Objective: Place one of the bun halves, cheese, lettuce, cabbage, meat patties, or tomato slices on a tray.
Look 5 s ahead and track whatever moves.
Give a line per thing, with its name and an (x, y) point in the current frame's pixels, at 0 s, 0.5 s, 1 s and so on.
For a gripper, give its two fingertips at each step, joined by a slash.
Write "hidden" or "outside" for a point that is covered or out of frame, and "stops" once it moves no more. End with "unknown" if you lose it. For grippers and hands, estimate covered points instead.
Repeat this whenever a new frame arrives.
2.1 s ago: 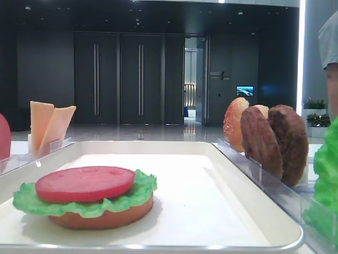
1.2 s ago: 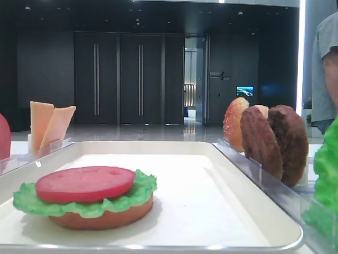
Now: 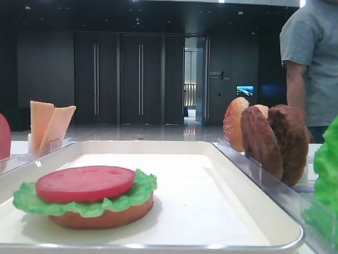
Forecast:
brown meat patty: (261, 145) (261, 145) (261, 145) (261, 145) (261, 145) (261, 145) (261, 145) (261, 145) (262, 145) (262, 145) (262, 136)
black robot gripper: outside outside outside (250, 31)/(317, 50) (205, 49)/(272, 69) (203, 81)/(268, 95) (201, 98)/(266, 110) (208, 114)/(270, 121) (225, 124)/(273, 125) (242, 124)/(265, 118) (244, 114)/(265, 108)

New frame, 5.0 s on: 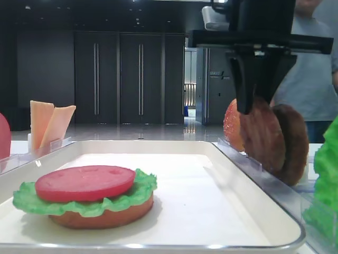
brown meat patty: (262, 135) (182, 97) (102, 60) (51, 56) (51, 97) (64, 131) (67, 142) (67, 143) (83, 166) (87, 173) (87, 174)
black robot gripper: (245, 113)/(265, 107) (177, 69)/(195, 72) (110, 25)/(125, 37) (66, 17)/(80, 36) (63, 56)/(81, 77) (75, 89)/(96, 108) (77, 99)/(102, 115) (78, 101)/(103, 116) (90, 111)/(134, 145) (151, 74)/(198, 111) (209, 33)/(251, 68)

